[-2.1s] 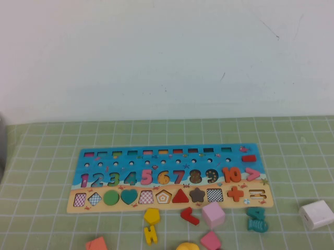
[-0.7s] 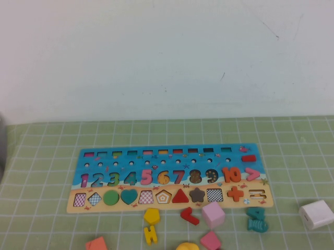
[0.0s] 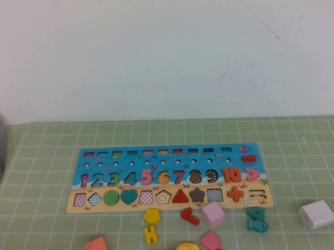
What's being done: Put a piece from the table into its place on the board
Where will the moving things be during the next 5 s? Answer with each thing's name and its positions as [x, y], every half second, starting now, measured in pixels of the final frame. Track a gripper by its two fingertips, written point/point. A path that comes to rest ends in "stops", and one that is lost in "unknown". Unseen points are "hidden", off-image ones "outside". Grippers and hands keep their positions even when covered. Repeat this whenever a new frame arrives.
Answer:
yellow rubber duck: [187, 249] [187, 249] [187, 249] [187, 249] [187, 249] hidden hidden [197, 243] [198, 243] [201, 242] [201, 242]
flat pink quadrilateral piece: [211, 241] [211, 241] [211, 241] [211, 241] [211, 241] hidden hidden [213, 241] [215, 240] [218, 240] [219, 239]
robot's right gripper: outside outside outside outside [237, 185]/[237, 185] outside outside outside outside outside outside

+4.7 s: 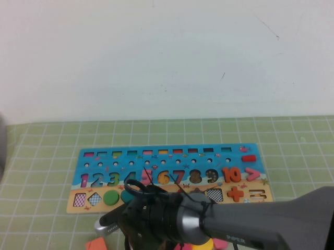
yellow number 6 piece: hidden hidden hidden [150, 170] [158, 168] [164, 169] [165, 174] [164, 177] stops
robot's right gripper: outside outside [132, 229]/[146, 224] [139, 173]/[153, 170] [148, 170]/[161, 168] [158, 176]/[170, 176] [156, 170]/[168, 170] [157, 179]/[169, 179] [157, 178]/[170, 178] [156, 177]/[170, 178] [165, 155]/[169, 154]

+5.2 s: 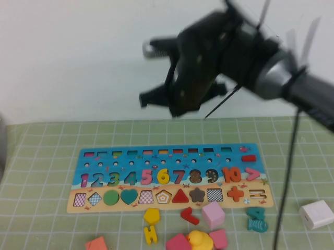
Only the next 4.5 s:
robot's right gripper: [172, 114]/[172, 114] [178, 83]/[178, 83] [259, 133]/[259, 133] outside outside outside outside outside outside outside

